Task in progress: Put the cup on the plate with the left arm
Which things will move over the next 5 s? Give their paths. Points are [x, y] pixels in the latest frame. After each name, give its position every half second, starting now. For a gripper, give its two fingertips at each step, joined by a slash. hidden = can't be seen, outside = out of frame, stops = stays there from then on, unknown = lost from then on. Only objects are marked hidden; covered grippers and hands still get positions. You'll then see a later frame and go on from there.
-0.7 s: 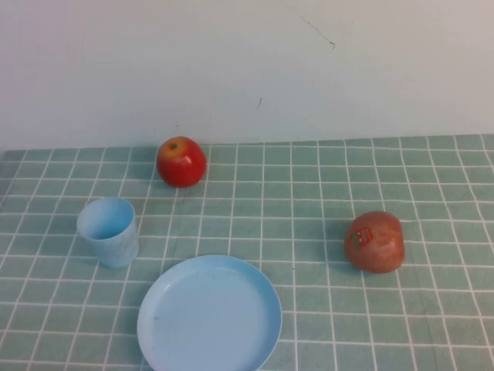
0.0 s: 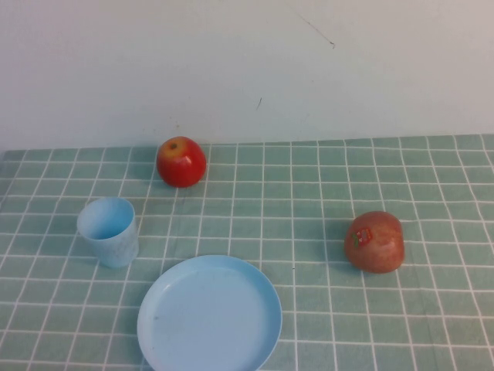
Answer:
light blue cup: [108, 232] [108, 232] [108, 232] [108, 232] [108, 232] [108, 232] [108, 232] [108, 232] [113, 232] [136, 213] [179, 229]
robot's left gripper: outside outside outside outside outside outside [37, 222]/[37, 222] [69, 209]/[74, 209] [78, 220]/[106, 223] [100, 203]/[101, 203] [170, 245]/[172, 245]

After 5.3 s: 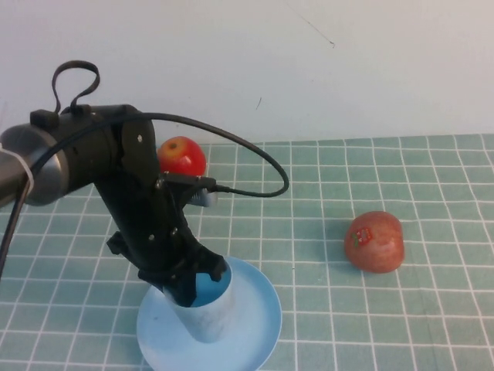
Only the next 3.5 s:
light blue cup: [200, 299] [216, 295] stops
robot's left gripper: [184, 301]/[186, 302] [187, 282]/[201, 286] [172, 239]/[200, 248] [130, 184]/[131, 184] [60, 293]/[60, 293] [34, 243]/[34, 243] outside outside

